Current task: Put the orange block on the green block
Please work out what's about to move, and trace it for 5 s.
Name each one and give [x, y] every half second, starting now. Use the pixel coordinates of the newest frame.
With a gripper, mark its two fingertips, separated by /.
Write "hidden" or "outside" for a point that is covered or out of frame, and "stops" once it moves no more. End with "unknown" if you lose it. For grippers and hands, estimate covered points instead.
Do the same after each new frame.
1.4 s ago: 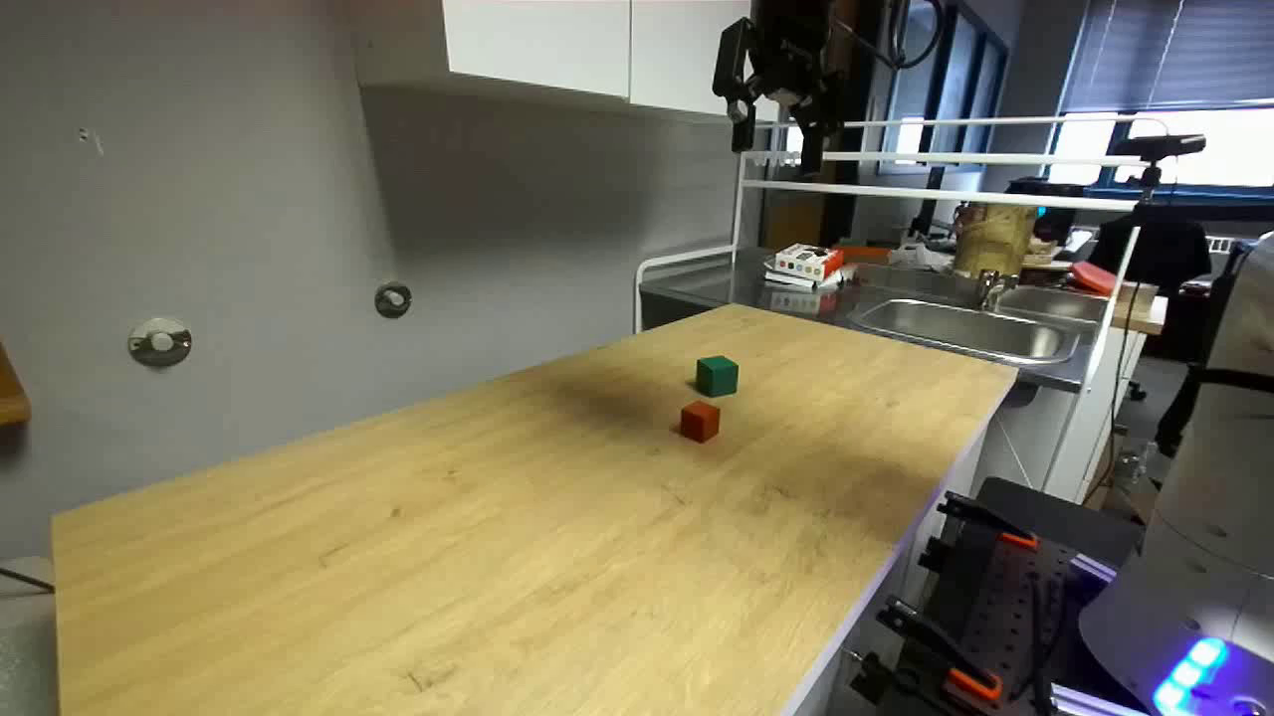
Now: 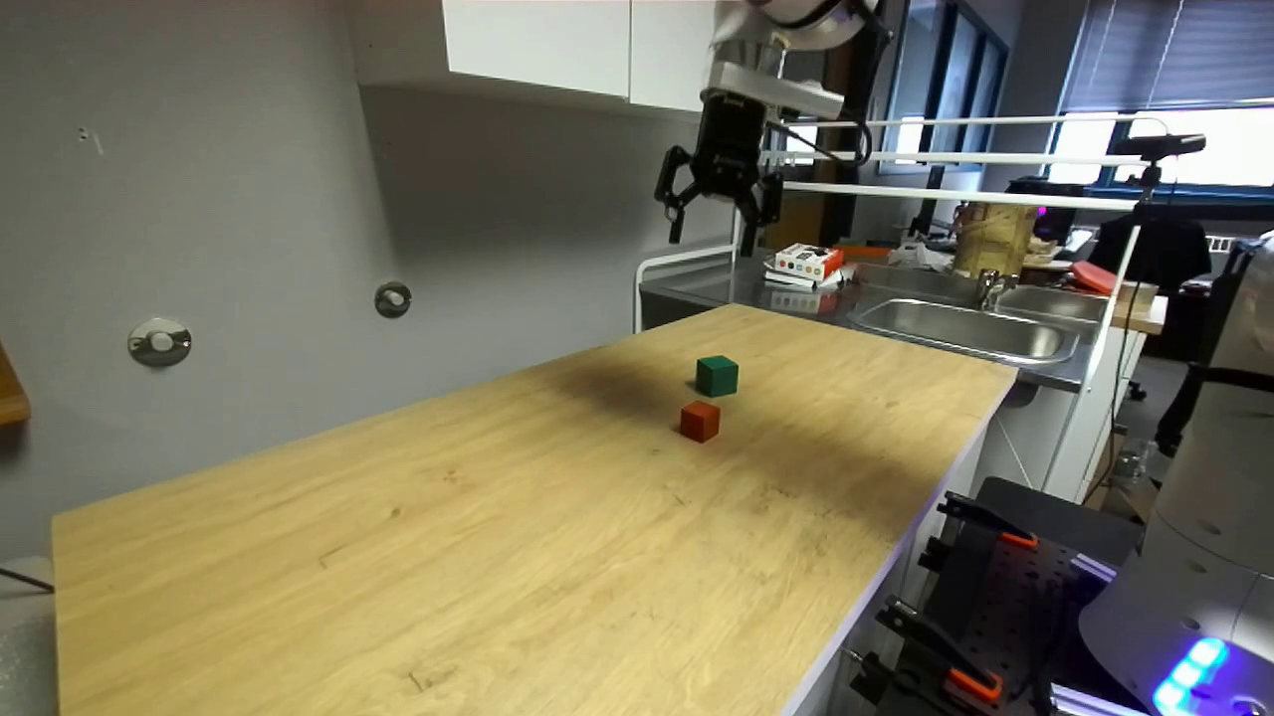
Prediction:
orange block: [699, 422] [699, 422] [699, 422] [699, 422] [699, 422] [701, 424] [703, 424] [707, 421] [715, 416] stops
gripper: [744, 255]/[679, 243] [743, 346]/[680, 342] [727, 372]/[664, 369] [701, 391]/[641, 389] [706, 410]/[649, 411] [711, 412]/[653, 412] [730, 419]/[672, 421] [723, 430]/[691, 432] [700, 405]/[700, 405] [699, 367]/[688, 366] [721, 376]/[678, 372]

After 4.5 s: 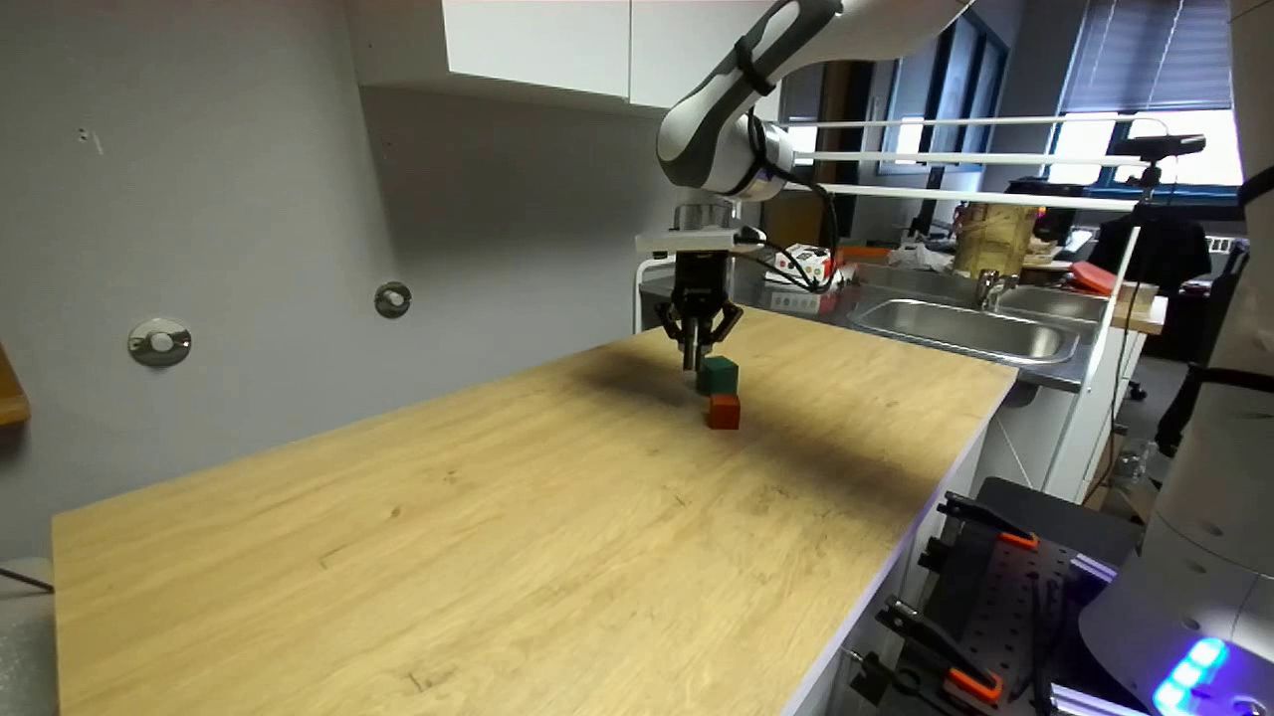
orange block: [723, 412] [723, 412] [723, 412] [723, 412] [723, 412] [718, 411] [699, 401] [689, 359] [691, 341] [704, 350] [715, 348]
gripper: [698, 368]/[690, 367] [719, 375]/[677, 371] [766, 381]/[706, 375] [781, 385]/[719, 379] [764, 396]/[703, 392] [742, 417]/[689, 415] [714, 412]/[687, 410] [700, 362]/[675, 358] [703, 353]/[680, 349] [716, 360]/[693, 357] [726, 358]/[703, 354]

